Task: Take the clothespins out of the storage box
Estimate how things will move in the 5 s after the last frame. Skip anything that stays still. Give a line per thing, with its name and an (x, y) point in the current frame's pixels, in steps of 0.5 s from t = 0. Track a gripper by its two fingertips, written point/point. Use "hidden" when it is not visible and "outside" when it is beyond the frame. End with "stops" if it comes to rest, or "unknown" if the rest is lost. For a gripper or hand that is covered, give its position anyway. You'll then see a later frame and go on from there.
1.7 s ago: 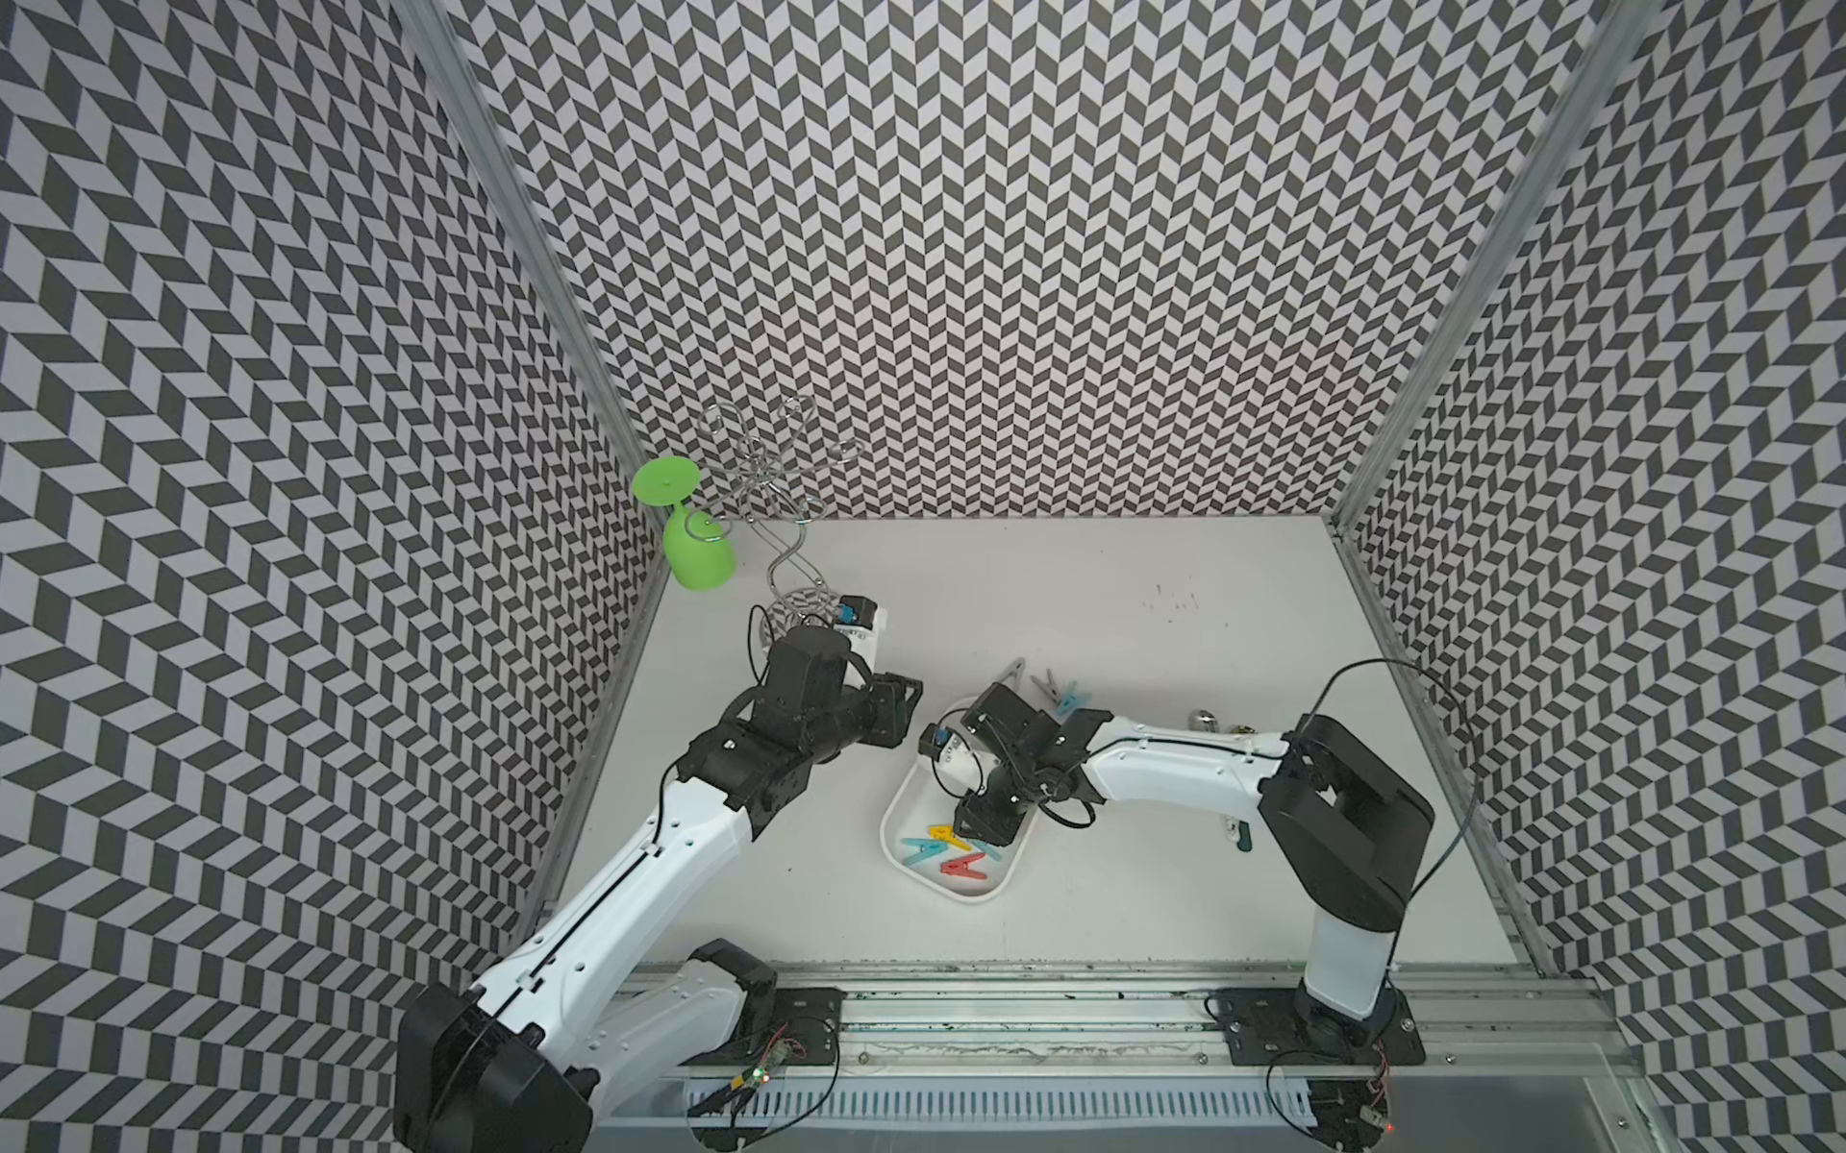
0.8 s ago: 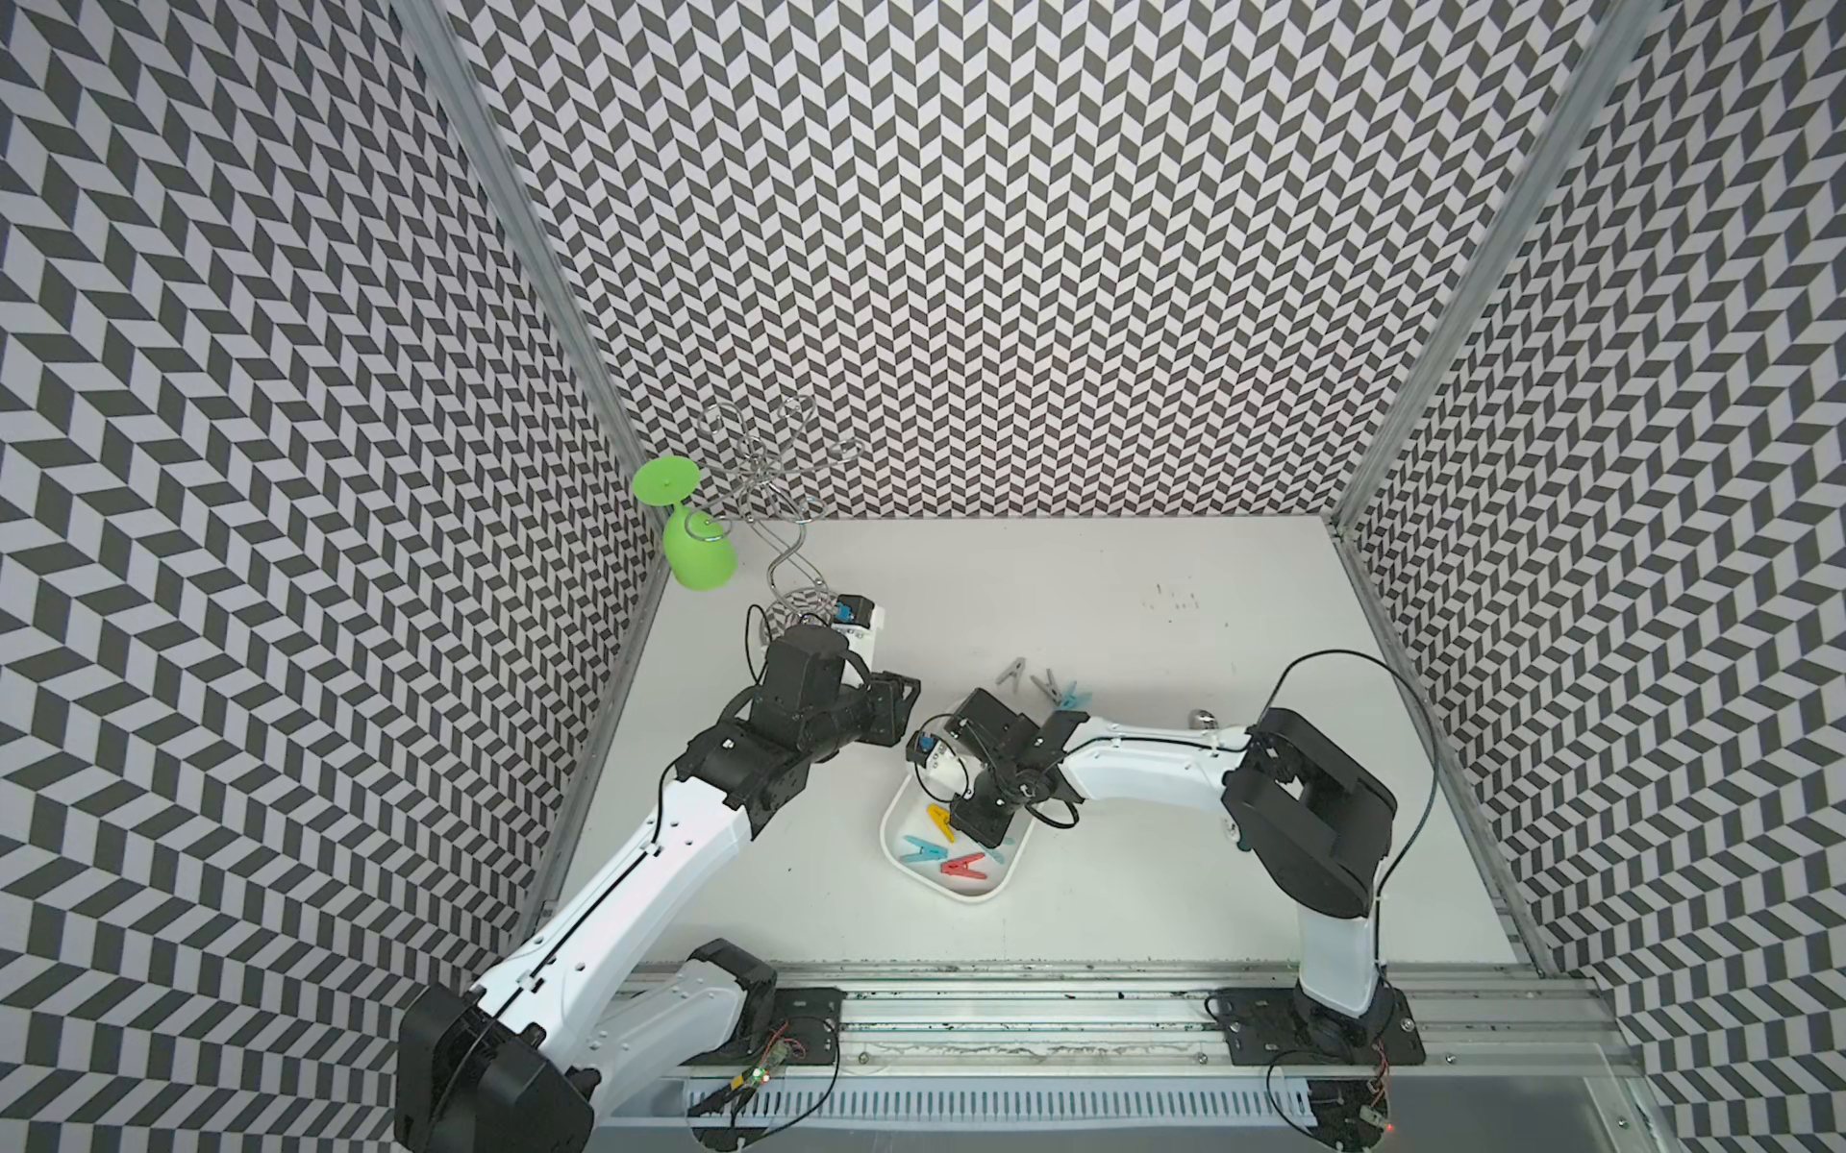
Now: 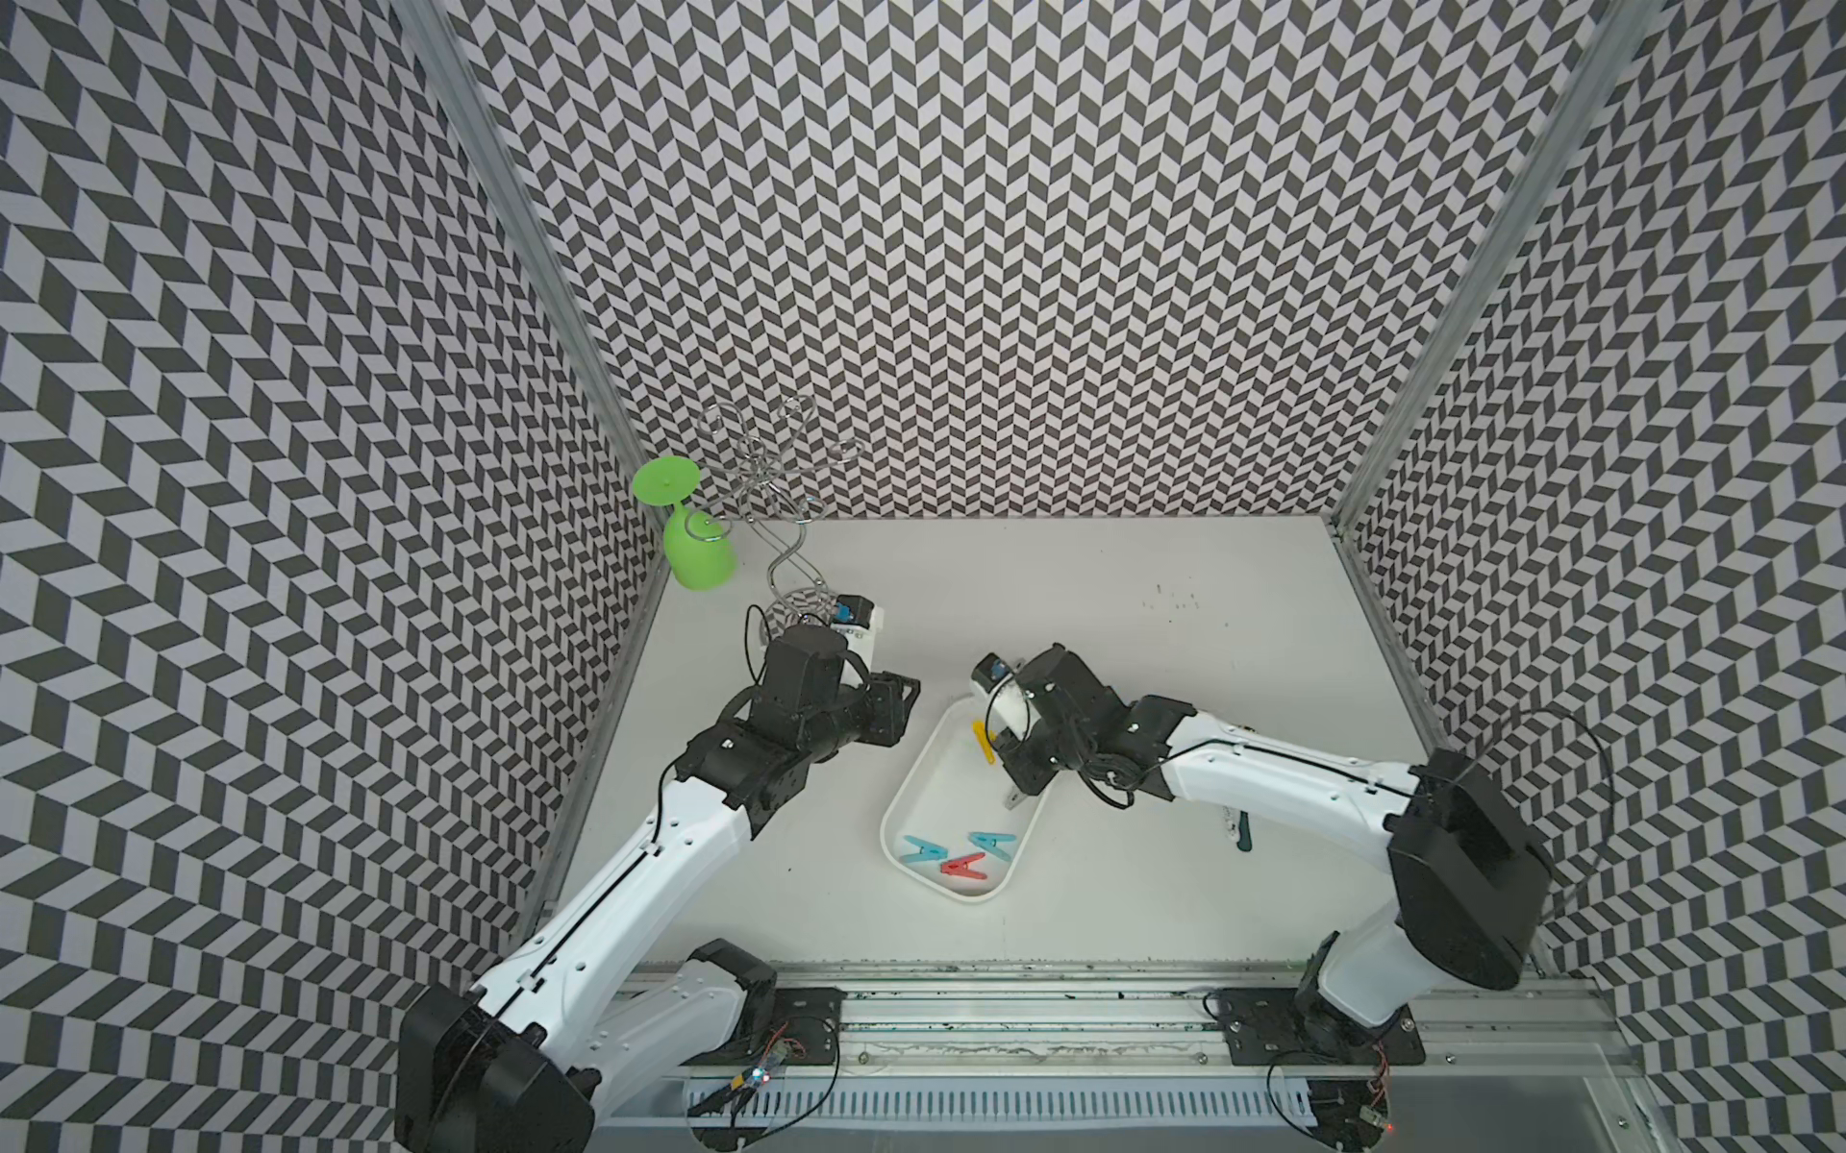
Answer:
yellow clothespin: (987, 744) (1071, 757) (1109, 771) (1111, 773) hidden hidden hidden hidden hidden hidden (1111, 773)
robot's right gripper: (1000, 743)/(1002, 740) (1102, 741)/(1105, 740) (1120, 776)/(1123, 775) (1103, 776)/(1122, 771) (1011, 780)/(1027, 765) (971, 854)/(987, 829) (972, 859)/(990, 831) (974, 831)/(982, 818) (981, 805)/(982, 803) (978, 766)/(979, 764) (995, 812)/(1012, 788)

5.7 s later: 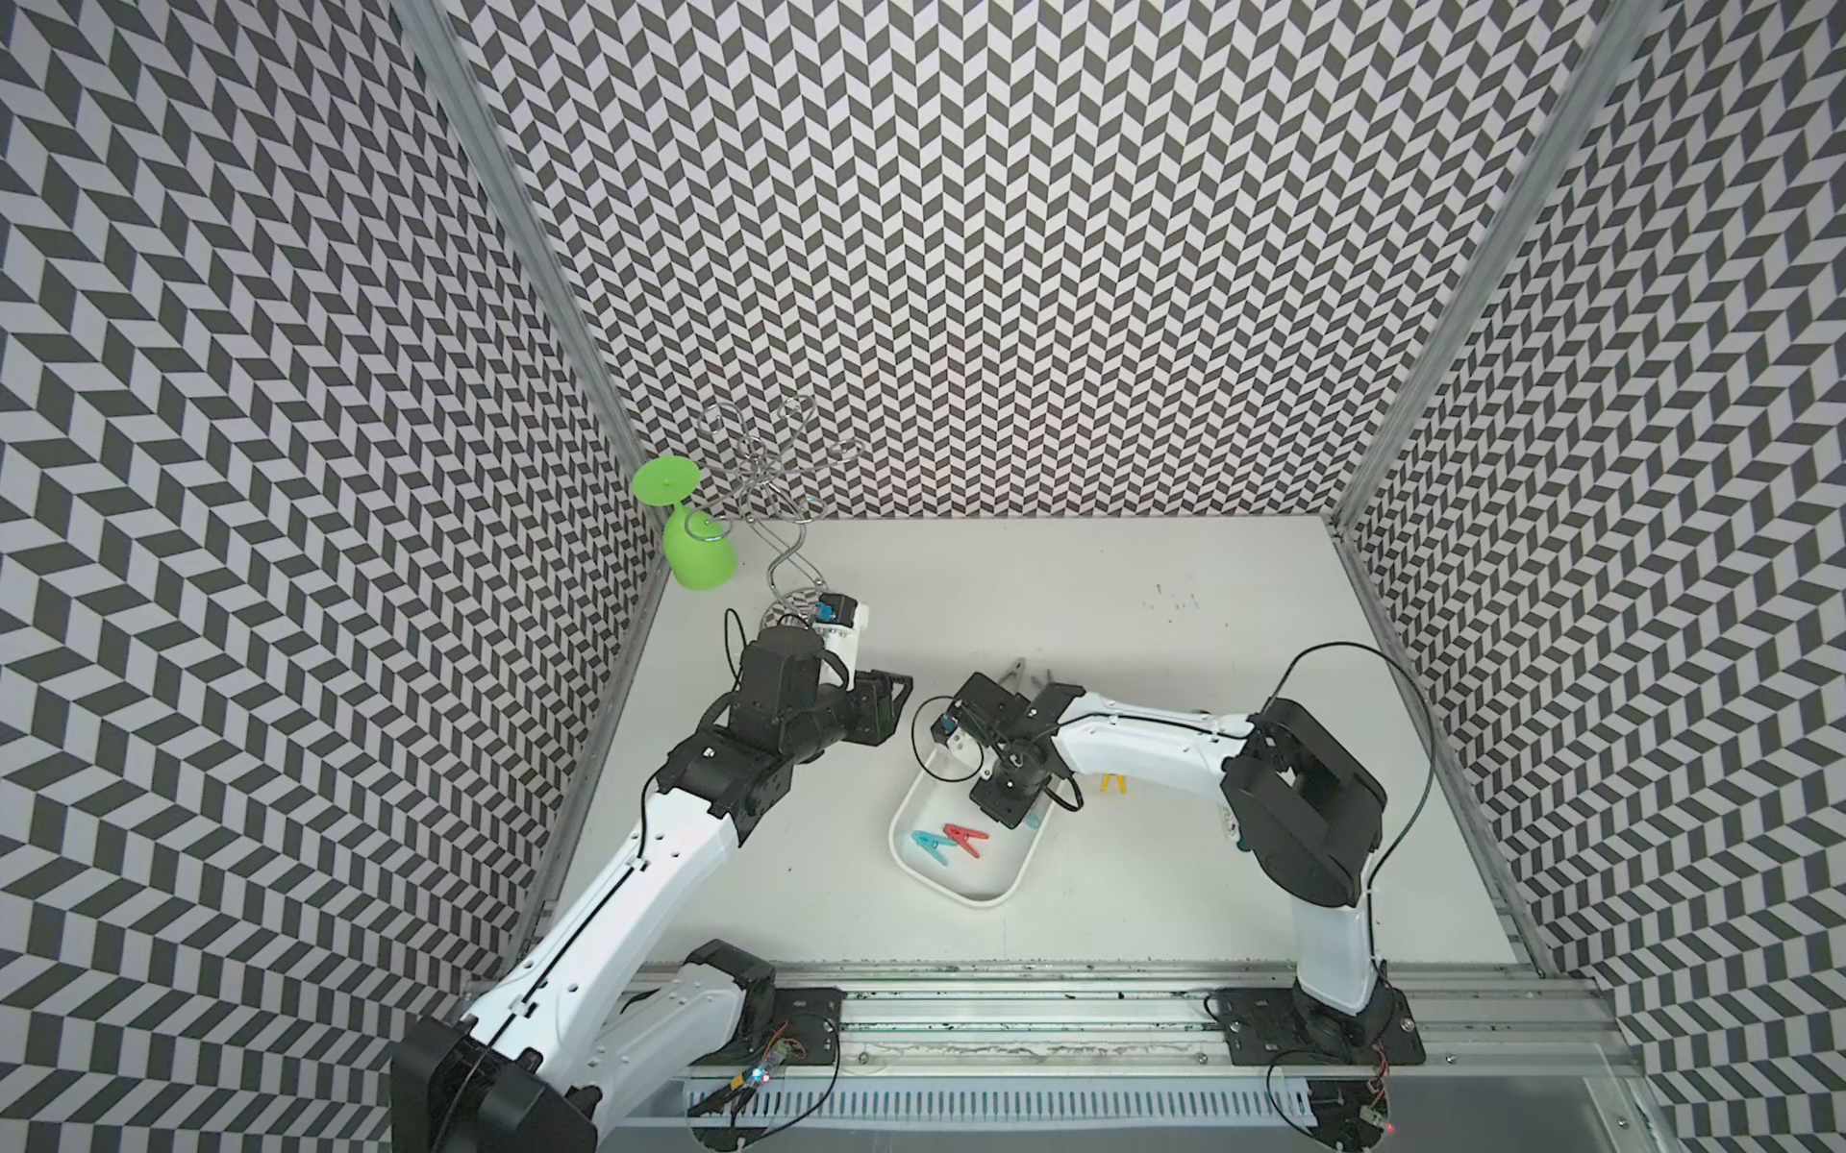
red clothespin: (966, 839) (966, 839) (966, 839) (966, 839) (966, 839) (966, 839) (966, 839) (965, 839) (960, 837) (975, 791) (1069, 729)
robot's right gripper: (995, 806)/(1000, 799) (991, 774)/(996, 768) (1099, 689)/(1107, 687) (1140, 735)/(1148, 735) (1118, 730)/(1136, 728) (1006, 737)/(1022, 722) (980, 819)/(991, 800) (978, 855)/(987, 838) (981, 847)/(982, 845) (988, 792)/(989, 790) (1090, 728)/(1092, 727)

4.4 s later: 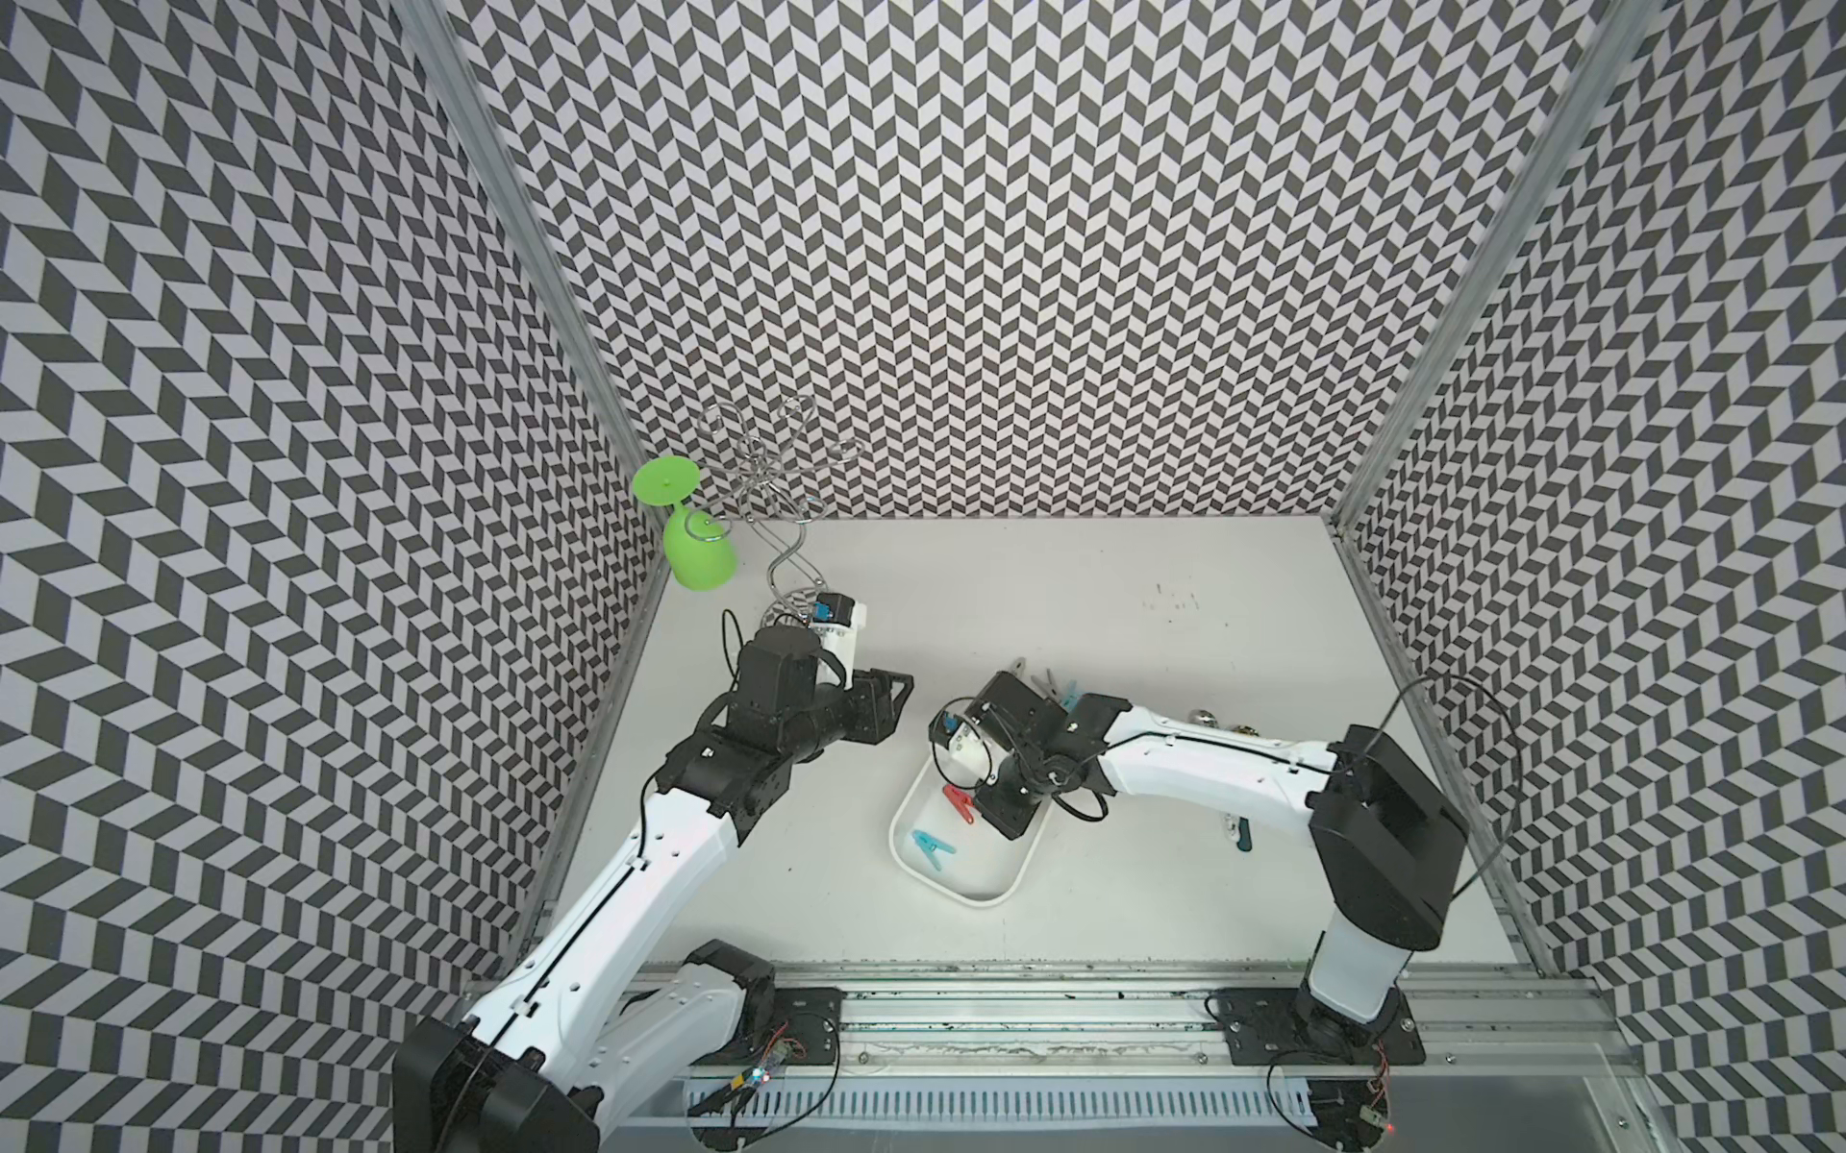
red clothespin: (960, 804) (1062, 719) (1104, 778) (1111, 810) stops
blue clothespin: (934, 845) (934, 845) (934, 845) (934, 845) (934, 845) (934, 845) (934, 845) (934, 845) (932, 842) (998, 752) (1122, 772)
robot's left gripper: (878, 678)/(911, 682) (878, 678)/(911, 682) (878, 679)/(911, 682) (876, 677)/(909, 680) (844, 660)/(873, 658) (892, 669)/(927, 676) (859, 683)/(904, 685) (832, 695)/(885, 695) (834, 699)/(887, 698) (839, 686)/(893, 685) (826, 672)/(899, 670)
robot's right gripper: (983, 806)/(984, 804) (1079, 727)/(1080, 726) (1122, 800)/(1124, 800) (1114, 803)/(1129, 799) (1048, 734)/(1065, 724) (1003, 765)/(1016, 753) (956, 825)/(970, 802) (947, 865)/(959, 843) (946, 845)/(947, 843) (1011, 764)/(1013, 762) (1138, 797)/(1141, 797)

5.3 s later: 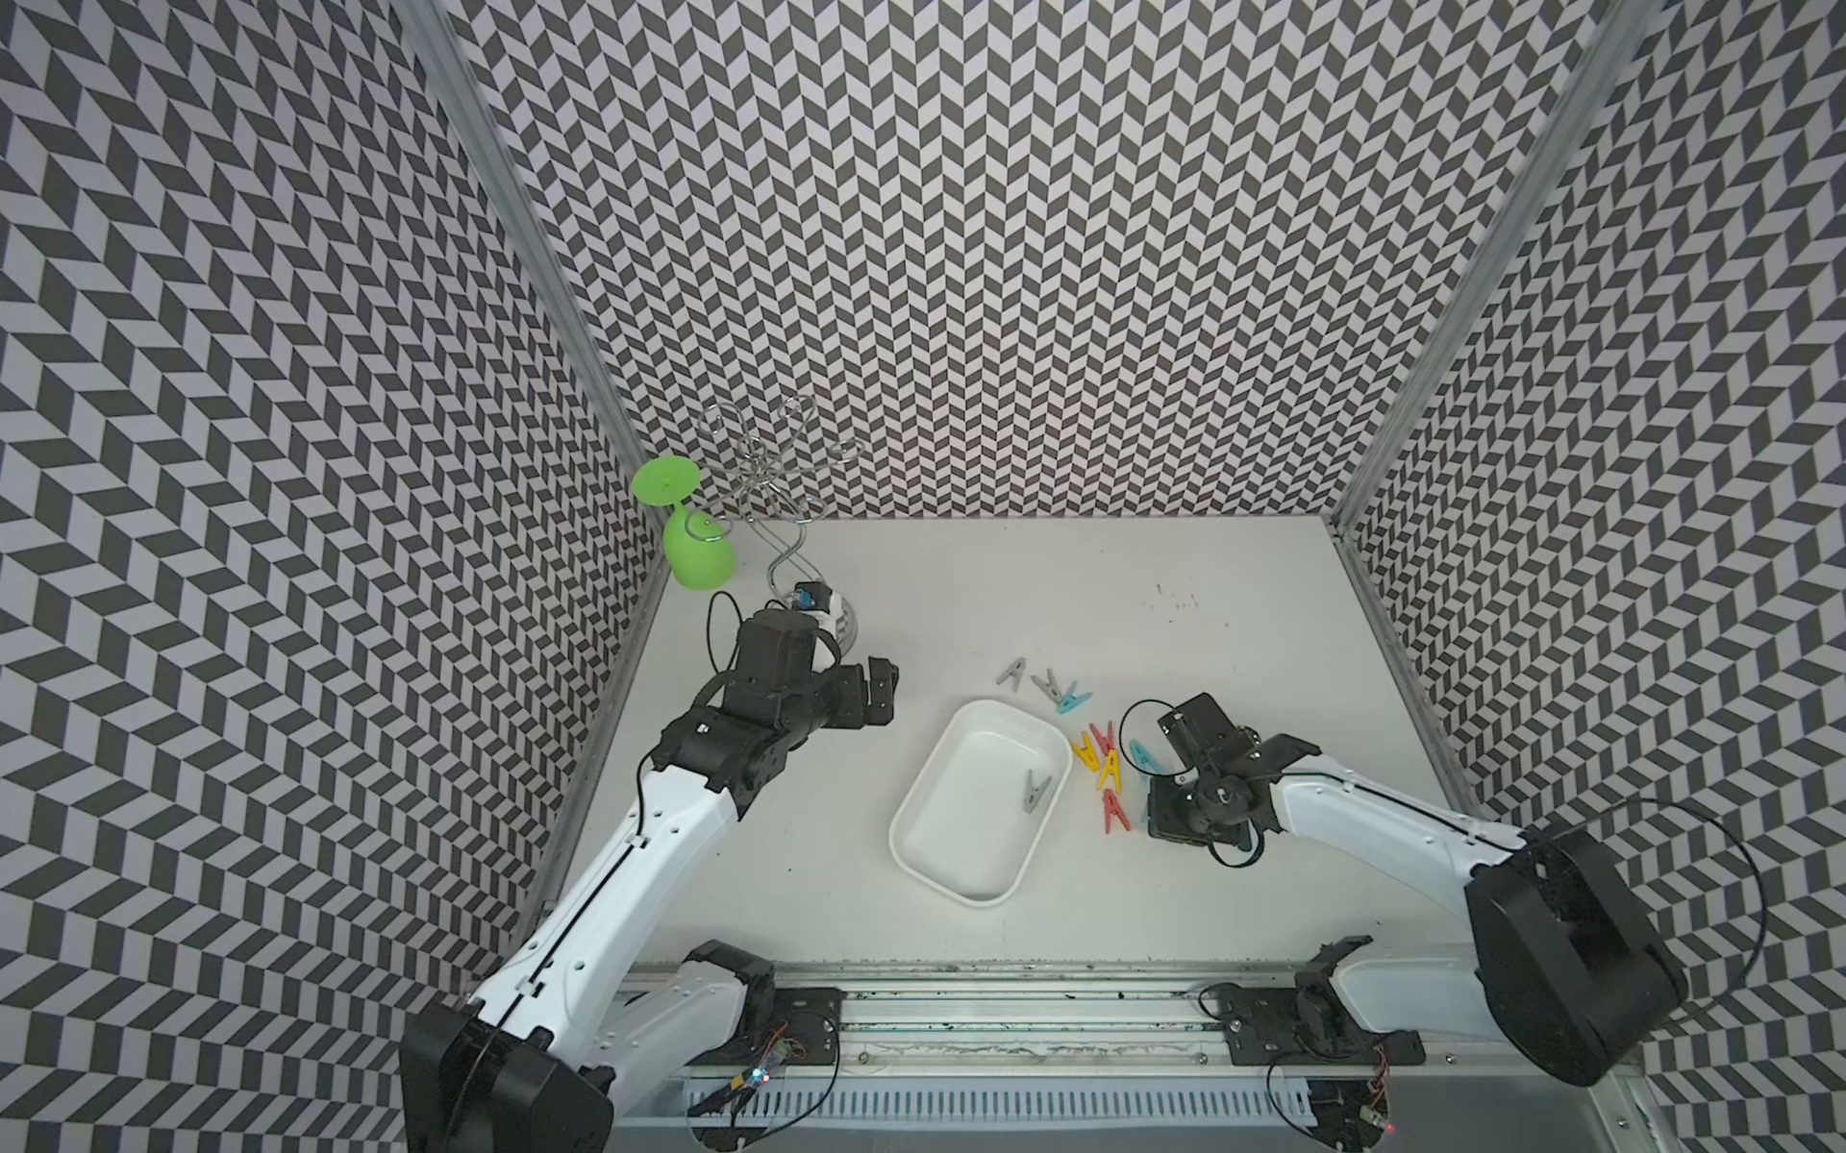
gray clothespin: (1035, 790) (1035, 790) (1035, 790) (1035, 790) (1034, 793) (1022, 773) (1042, 727) (1106, 686) (1115, 703) stops
robot's left gripper: (821, 672)/(896, 673) (824, 682)/(899, 688) (836, 685)/(911, 695) (839, 687)/(914, 698) (839, 687)/(913, 698) (838, 686)/(912, 698) (826, 682)/(902, 699) (811, 679)/(890, 695) (805, 677)/(884, 698) (758, 691)/(841, 692) (743, 697)/(825, 694)
robot's right gripper: (1160, 826)/(1162, 827) (1134, 785)/(1155, 787) (1058, 711)/(1079, 709) (1013, 780)/(1032, 771) (1019, 782)/(1034, 774) (1021, 775)/(1023, 773) (1020, 691)/(1022, 690) (1098, 668)/(1100, 668) (1109, 682)/(1120, 682) (1103, 648)/(1151, 649) (1147, 639)/(1207, 635)

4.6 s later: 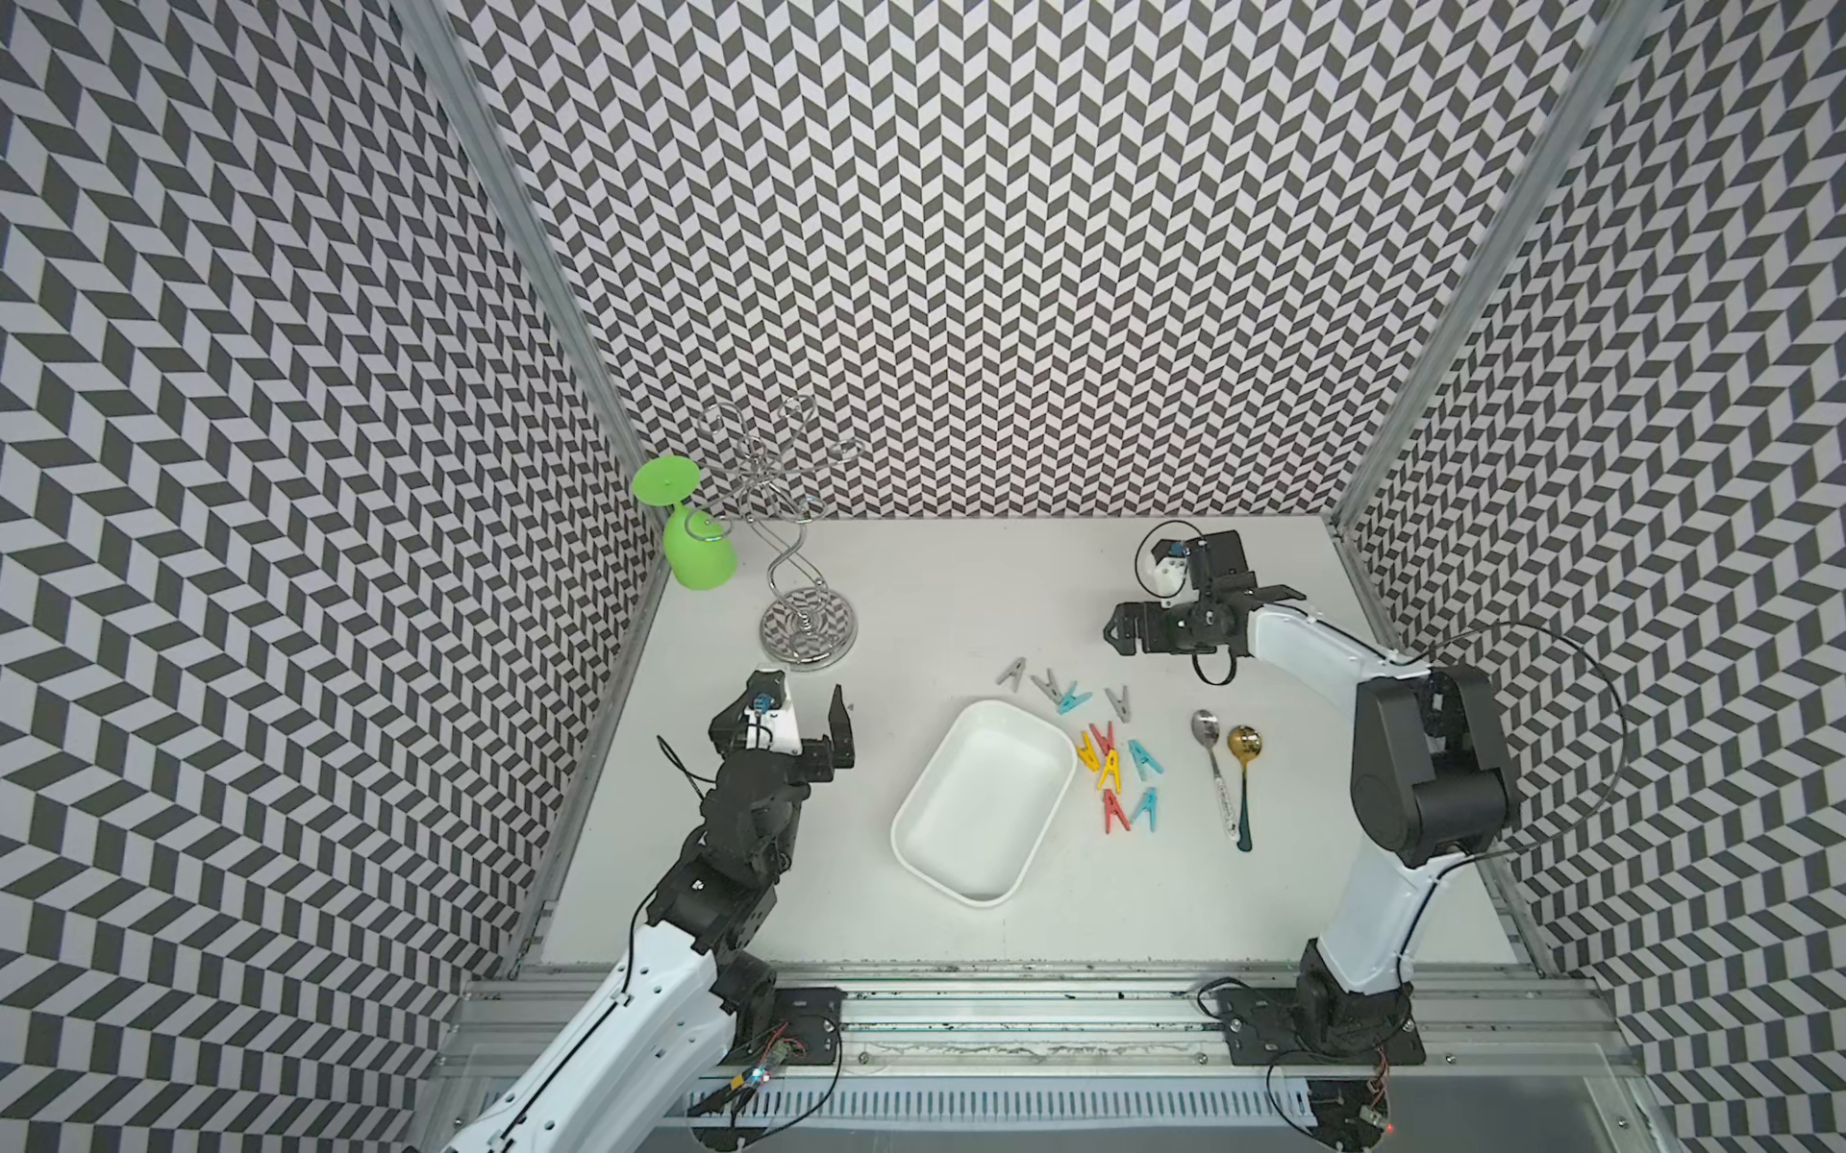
robot's left gripper: (752, 690)/(836, 689) (740, 701)/(821, 699) (733, 705)/(810, 701) (746, 655)/(818, 653) stops
robot's right gripper: (1107, 633)/(1163, 633) (1161, 654)/(1222, 652) (1185, 673)/(1249, 666) (1188, 656)/(1250, 642) (1189, 660)/(1251, 644) (1188, 667)/(1250, 648) (1189, 662)/(1252, 643) (1188, 662)/(1250, 643) (1201, 684)/(1266, 669) stops

